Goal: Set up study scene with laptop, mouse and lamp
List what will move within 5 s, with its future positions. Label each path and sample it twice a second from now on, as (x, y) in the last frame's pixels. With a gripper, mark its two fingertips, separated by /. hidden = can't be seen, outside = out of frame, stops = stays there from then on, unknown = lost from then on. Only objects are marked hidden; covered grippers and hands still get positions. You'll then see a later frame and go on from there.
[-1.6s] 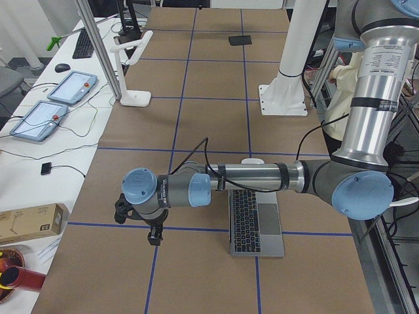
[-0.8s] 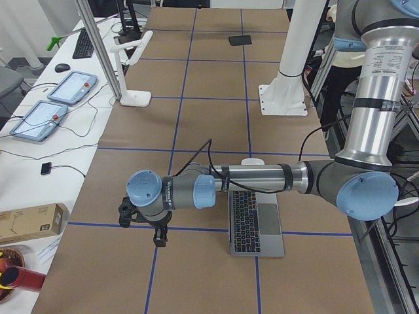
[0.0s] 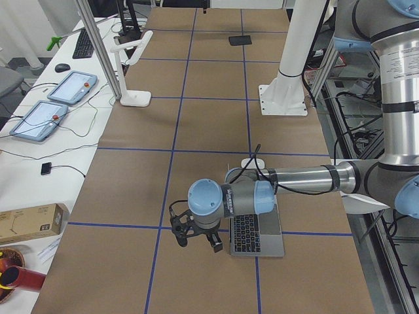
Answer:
grey laptop: (254, 219) (254, 219) (254, 219) (254, 219) (254, 219) (254, 219) (254, 219) (254, 219) (254, 219) (249, 218) (241, 215)
robot's left gripper: (223, 248)/(211, 225) (241, 258)/(223, 237) (240, 247)/(218, 233) (242, 235)/(218, 224) (242, 232)/(218, 222) (242, 225)/(219, 216) (239, 216)/(217, 207) (239, 213)/(217, 205) (239, 211)/(217, 202) (234, 208)/(222, 203) (230, 205)/(228, 204)

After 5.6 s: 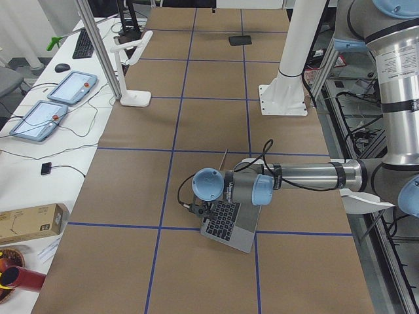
grey laptop: (231, 213) (214, 189) (197, 165) (186, 145) (190, 130) (193, 115) (193, 105) (186, 104) (176, 103) (173, 102) (172, 101)
robot's left gripper: (216, 187)/(215, 187) (195, 167)/(193, 166) (174, 140)/(173, 139) (170, 112)/(169, 112) (173, 88)/(171, 87) (178, 78)/(177, 78) (179, 75)/(178, 75) (170, 79)/(169, 79) (163, 80)/(163, 80) stops

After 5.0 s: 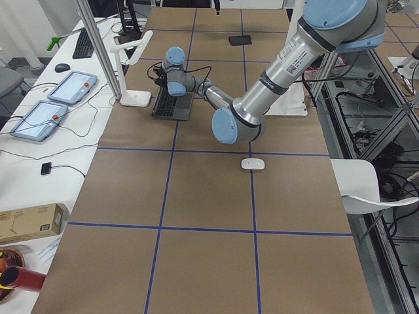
robot's left gripper: (164, 79)/(163, 79) (164, 80)/(161, 78) (173, 83)/(159, 74) (184, 96)/(171, 84) (189, 110)/(178, 96) (190, 111)/(180, 96) (194, 109)/(185, 93) (195, 109)/(187, 92) (197, 109)/(188, 92) (198, 109)/(190, 92) (196, 118)/(188, 101)
robot's right gripper: (219, 15)/(218, 10) (219, 15)/(218, 10) (219, 15)/(217, 10) (218, 16)/(217, 11) (223, 23)/(222, 20) (231, 33)/(230, 31) (236, 38)/(235, 36) (238, 39)/(236, 37) (238, 40)/(237, 39) (237, 40)/(237, 40) (232, 36)/(232, 36)

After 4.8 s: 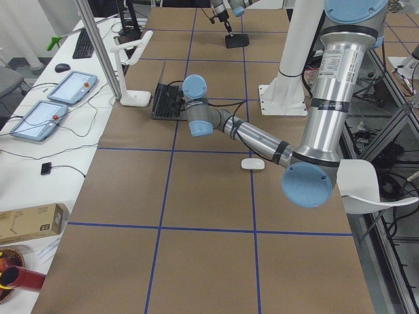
black mouse pad: (237, 41) (228, 36) (218, 31) (206, 24) (195, 26) (193, 40) (191, 51) (190, 60) (188, 70) stops
robot's left gripper: (197, 113)/(190, 96) (192, 138)/(187, 120) (187, 171)/(185, 152) (179, 201)/(180, 180) (179, 225)/(182, 203) (182, 231)/(186, 209) (184, 232)/(188, 210) (183, 232)/(188, 209) (183, 231)/(187, 209) (183, 232)/(187, 210) (181, 225)/(183, 203)
robot's right gripper: (234, 38)/(234, 38) (226, 31)/(226, 31) (214, 24)/(214, 24) (200, 16)/(200, 16) (191, 18)/(191, 18) (191, 34)/(191, 34) (190, 43)/(190, 43) (184, 44)/(184, 44) (182, 45)/(183, 43) (182, 46)/(184, 40) (187, 47)/(189, 39)

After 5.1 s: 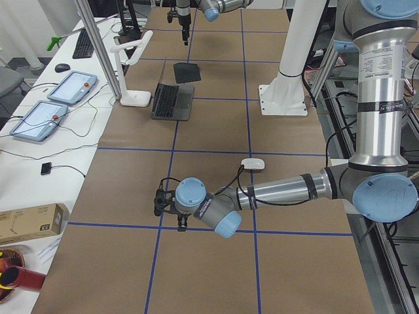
white computer mouse: (253, 164) hidden hidden hidden hidden hidden (253, 164) (253, 163) (253, 163) (252, 159) (243, 138)
robot's left gripper: (181, 222)/(183, 200) (195, 197)/(194, 177) (214, 178)/(212, 160) (230, 171)/(227, 155) (241, 170)/(239, 154) (248, 170)/(246, 154) (251, 172)/(250, 157) (253, 173)/(251, 158) (253, 170)/(252, 160) (252, 167)/(251, 157) (248, 151)/(247, 141)
robot's right gripper: (188, 46)/(189, 38) (194, 37)/(193, 29) (200, 29)/(198, 22) stops

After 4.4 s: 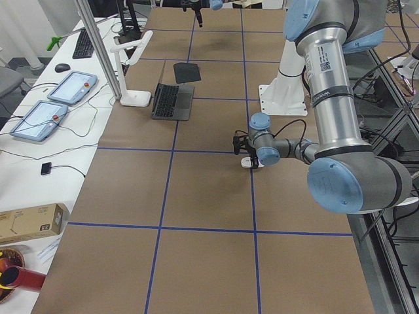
white computer mouse: (253, 162) (244, 141) (235, 119) (227, 103) (219, 89) (211, 76) (205, 72) (198, 69) (197, 71) (195, 74) (194, 75)
robot's left gripper: (252, 168)/(252, 158) (249, 153)/(248, 143) (238, 130)/(237, 121) (230, 105)/(229, 96) (222, 89)/(221, 80) (211, 79)/(209, 71) (203, 74)/(201, 66) (199, 74)/(197, 66) (198, 71)/(196, 64) (197, 68)/(195, 59) (196, 66)/(195, 57)
robot's right gripper: (202, 28)/(200, 21) (203, 28)/(201, 21) (204, 25)/(201, 18) (204, 19)/(201, 12) (206, 16)/(203, 10) stops

